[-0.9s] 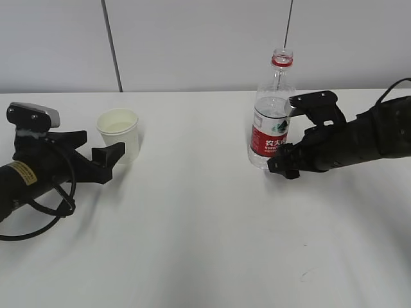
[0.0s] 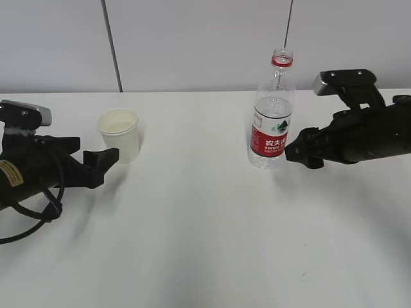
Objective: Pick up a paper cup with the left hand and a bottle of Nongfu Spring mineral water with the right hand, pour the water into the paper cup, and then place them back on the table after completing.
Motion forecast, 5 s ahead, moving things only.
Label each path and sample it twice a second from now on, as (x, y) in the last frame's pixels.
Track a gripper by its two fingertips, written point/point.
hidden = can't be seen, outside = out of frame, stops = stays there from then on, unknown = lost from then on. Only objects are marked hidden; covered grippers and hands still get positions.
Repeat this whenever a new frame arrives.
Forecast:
robot's left gripper: (85, 146)/(111, 153) (44, 159)/(76, 159) outside/(8, 187) outside outside outside stops
robot's right gripper: (289, 153)/(315, 147) (321, 105)/(353, 98) (330, 95)/(363, 88) (332, 94)/(365, 87) (332, 94)/(365, 87) (332, 94)/(366, 87) (333, 93)/(367, 86) (334, 93)/(368, 87) (334, 94)/(368, 87) (341, 90)/(376, 84) (348, 97)/(383, 89)

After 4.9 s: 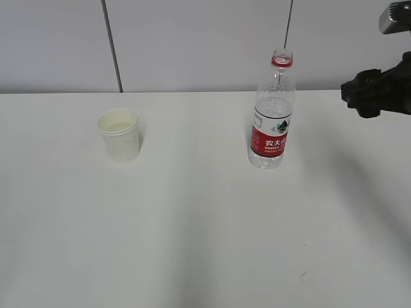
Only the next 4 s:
robot's right gripper: (346, 93)/(381, 85) (348, 107)/(383, 98) (396, 111)/outside outside outside stops

